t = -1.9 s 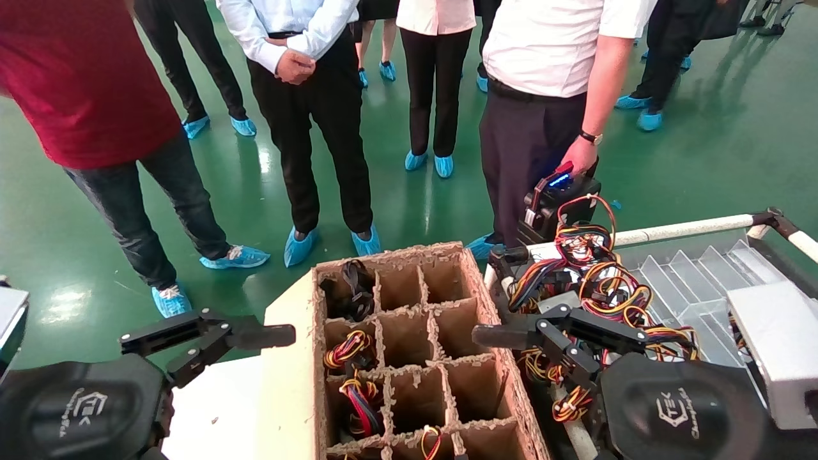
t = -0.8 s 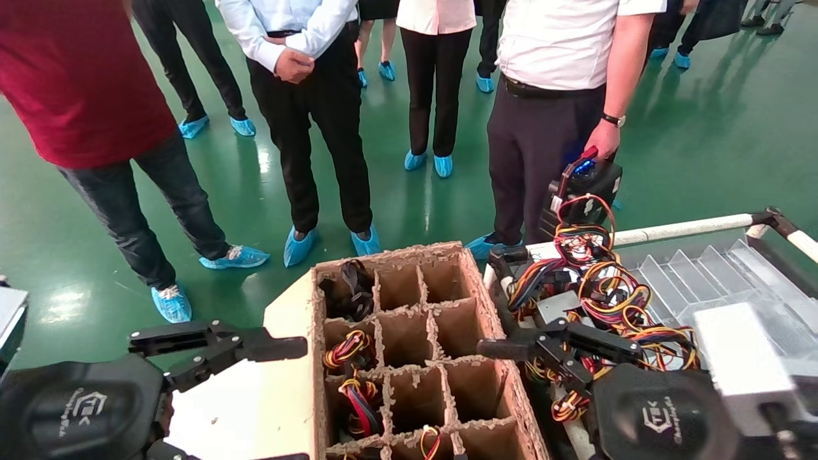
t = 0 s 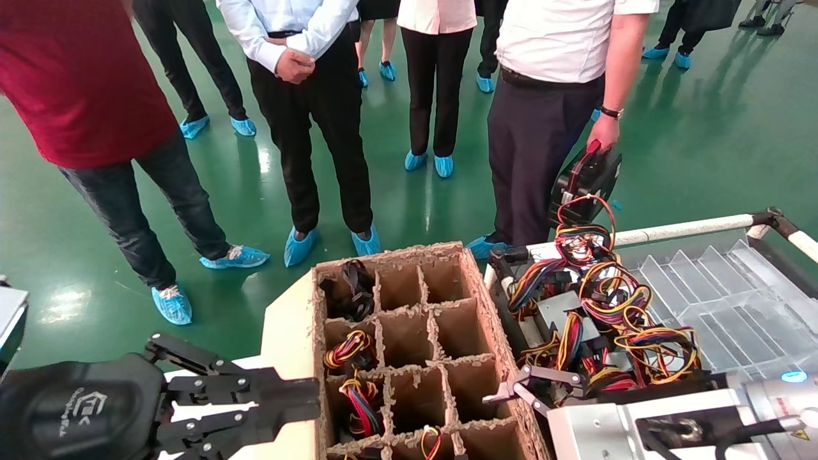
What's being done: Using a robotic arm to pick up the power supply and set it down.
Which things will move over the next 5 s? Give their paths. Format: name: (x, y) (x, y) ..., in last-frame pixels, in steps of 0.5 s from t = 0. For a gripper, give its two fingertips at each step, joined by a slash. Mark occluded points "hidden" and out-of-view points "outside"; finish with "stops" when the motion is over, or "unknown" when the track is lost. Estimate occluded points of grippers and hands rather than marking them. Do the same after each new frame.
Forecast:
grey power supply with colored cables: (428, 452) (428, 452) (428, 452) hidden hidden hidden (441, 418) (509, 309) (655, 244) (774, 305) (807, 395)
robot's left gripper: (317, 411)/(317, 382) (318, 400)/(318, 392) (318, 400)/(318, 392) (318, 402)/(318, 391) (315, 421)/(316, 374) (302, 458)/(306, 348) outside/(296, 335) stops
robot's right gripper: outside/(493, 418) outside/(466, 421) outside/(448, 426) outside outside outside (456, 419)/(456, 414) (520, 280)/(521, 275) (692, 154)/(693, 148) outside outside

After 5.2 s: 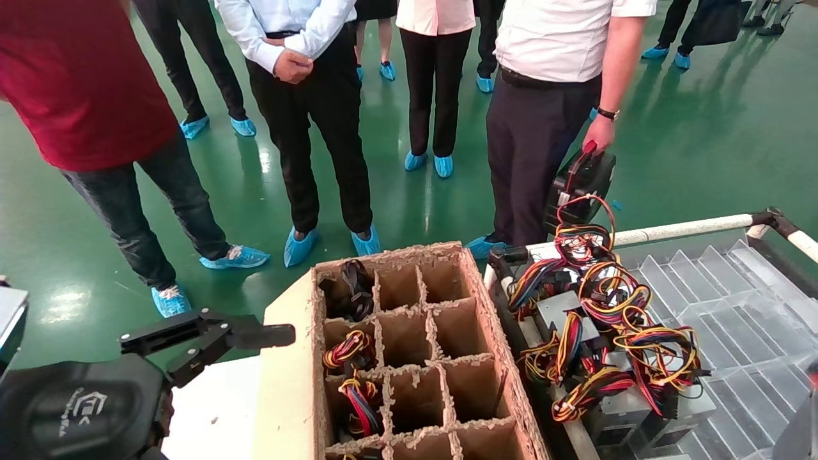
grey power supply with colored cables: (809, 422) (796, 438) (775, 446) (772, 451) (769, 456) (765, 454) (755, 449) (757, 454) (757, 454) (751, 456) (749, 456)
robot's right gripper: outside outside outside outside outside outside outside/(816, 459) outside outside outside outside

